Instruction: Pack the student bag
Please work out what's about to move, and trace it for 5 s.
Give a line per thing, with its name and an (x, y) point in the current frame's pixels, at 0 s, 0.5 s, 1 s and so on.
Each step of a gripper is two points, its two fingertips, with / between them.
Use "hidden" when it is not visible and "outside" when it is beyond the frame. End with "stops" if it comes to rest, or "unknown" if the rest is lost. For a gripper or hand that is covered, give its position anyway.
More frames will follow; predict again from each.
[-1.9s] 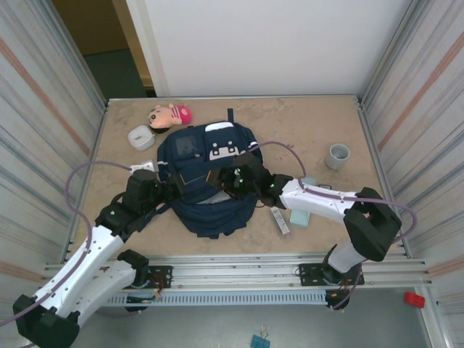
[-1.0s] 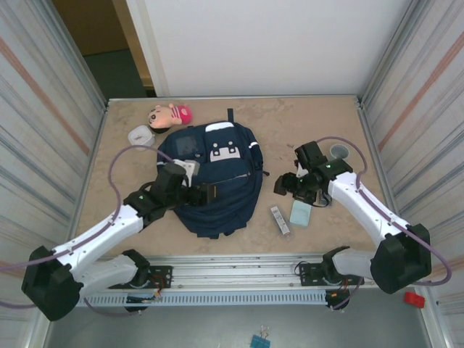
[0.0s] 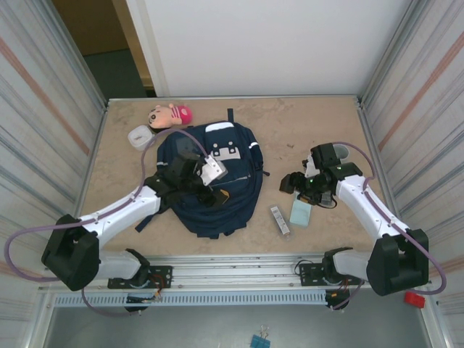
navy blue backpack: (210, 178) (210, 178) (210, 178) (212, 184) (212, 184) (212, 184) (212, 184) (213, 188) stops
light blue pencil case: (303, 202) (303, 202) (303, 202) (303, 202) (303, 202) (304, 202) (299, 168) (252, 191) (232, 201) (222, 196) (217, 198)
robot's left gripper: (214, 172)/(227, 192) (215, 179)/(223, 195) (213, 174)/(214, 175) (211, 177)/(212, 177) (211, 176)/(212, 177) (212, 176)/(212, 177) (210, 174)/(210, 175) (213, 172)/(213, 172) (215, 169)/(215, 170) stops
robot's right gripper: (283, 189)/(298, 196) (282, 187)/(297, 194) (301, 185)/(319, 195) (295, 193)/(317, 200) (292, 199)/(313, 205) (295, 203)/(311, 206) (290, 172)/(305, 172) (253, 200)/(256, 181) (241, 203)/(236, 186) (238, 197)/(240, 178) (237, 212)/(246, 193)

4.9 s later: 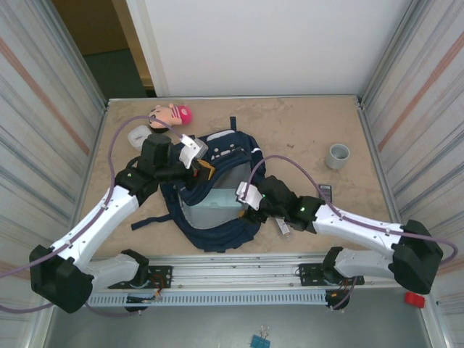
light blue pencil case: (218, 198) (215, 196) (216, 193) (216, 191) (216, 191) (216, 191) (216, 191) (216, 191) (216, 191) (216, 191) (215, 186)
small black box: (326, 194) (326, 194) (326, 194) (326, 194) (326, 194) (324, 194) (322, 193) (306, 196) (269, 205) (231, 214) (214, 210)
robot's right gripper: (241, 210)/(249, 192) (227, 201)/(235, 190) (221, 193)/(233, 180) (264, 184)/(280, 179) (312, 188)/(330, 196) (317, 190)/(336, 197) (321, 191)/(334, 196) (301, 179)/(314, 183) (250, 187)/(261, 190) (219, 209)/(230, 212) (219, 190)/(228, 195)

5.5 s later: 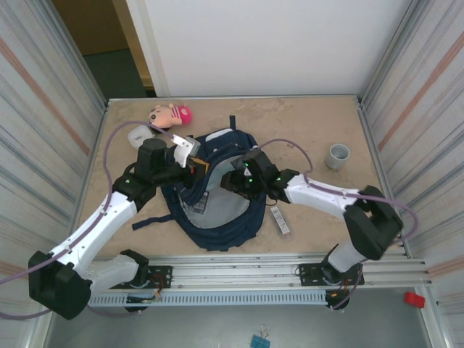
navy blue backpack: (214, 189) (214, 189) (216, 184) (221, 179) (227, 175) (230, 173) stops
small black box: (201, 202) (200, 204) hidden hidden hidden hidden hidden (233, 193) hidden hidden (233, 193)
robot's left gripper: (208, 164)/(209, 164) (215, 174)/(217, 176) (231, 184)/(232, 185) (232, 167)/(243, 172) (183, 166)/(199, 168) (189, 183)/(203, 185) (202, 181)/(208, 181) (204, 184)/(208, 185) (206, 185)/(210, 186) (206, 187)/(211, 188) (205, 191)/(207, 191)
robot's right gripper: (223, 183)/(234, 188) (241, 182)/(254, 187) (234, 183)/(243, 191) (245, 171)/(251, 179) (252, 179)/(253, 180) (262, 164)/(263, 165) (260, 160)/(261, 161) (260, 159)/(261, 161) (259, 157)/(262, 164) (248, 176)/(254, 183) (253, 171)/(255, 174)

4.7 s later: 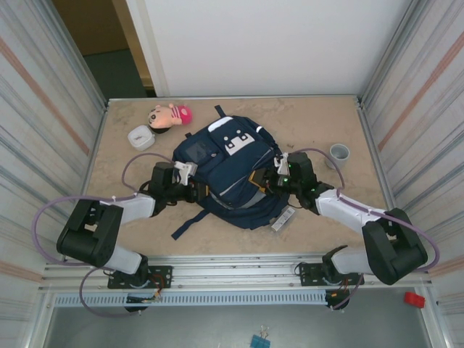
robot's left gripper: (206, 188)/(209, 188) (205, 191)/(208, 192) (208, 196)/(209, 196) (202, 191)/(210, 195) (192, 189)/(204, 194) (203, 184)/(211, 188) (210, 189)/(210, 190) (213, 193)/(214, 193) (230, 207)/(231, 208) (222, 186)/(230, 204) (221, 177)/(227, 192)
robot's right gripper: (250, 177)/(253, 181) (254, 168)/(255, 170) (255, 165)/(256, 167) (256, 164)/(257, 166) (256, 162)/(257, 164) (255, 163)/(256, 165) (254, 167)/(259, 175) (246, 188)/(247, 190) (241, 181)/(242, 182) (246, 170)/(247, 171) (245, 172)/(246, 172)

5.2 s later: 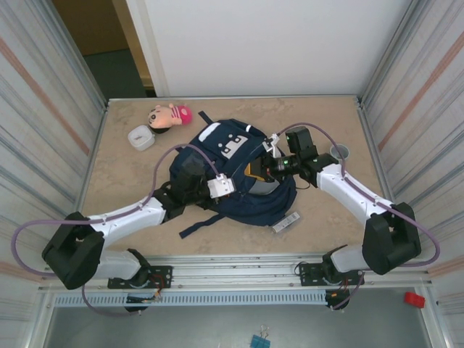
robot's left gripper: (228, 184)/(229, 188) (234, 189)/(235, 190) (235, 189)/(236, 191) (236, 189)/(236, 190) (236, 187)/(237, 188) (231, 185)/(232, 187) (222, 188)/(229, 206) (237, 200)/(238, 209) (235, 196)/(235, 196) (232, 193)/(232, 193) (225, 182)/(235, 204)
robot's right gripper: (246, 171)/(248, 173) (266, 182)/(275, 182) (242, 204)/(253, 202) (249, 191)/(256, 190) (256, 187)/(258, 187) (263, 184)/(263, 183) (253, 196)/(253, 196) (255, 194)/(259, 194) (253, 202)/(262, 202) (250, 194)/(263, 200) (249, 185)/(250, 186)

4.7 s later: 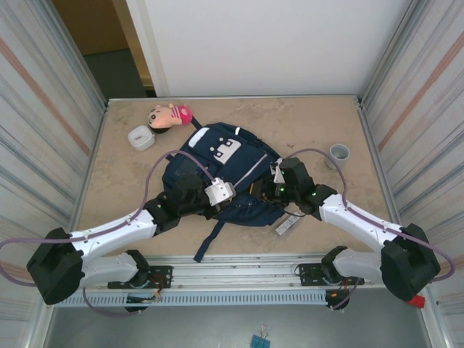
robot's left gripper: (231, 193)/(232, 194) (228, 184)/(235, 206) (233, 194)/(234, 197) (233, 194)/(234, 196) (233, 193)/(234, 195) (232, 193)/(233, 195) (232, 192)/(233, 194) (227, 191)/(232, 207) (239, 199)/(240, 206) (232, 201)/(232, 202) (230, 189)/(237, 207)
robot's right gripper: (251, 190)/(254, 192) (247, 182)/(248, 183) (252, 187)/(263, 188) (244, 202)/(256, 200) (249, 195)/(255, 194) (249, 196)/(261, 194) (251, 194)/(253, 194) (250, 201)/(251, 201) (249, 205)/(250, 204) (267, 193)/(268, 193) (253, 205)/(254, 204)

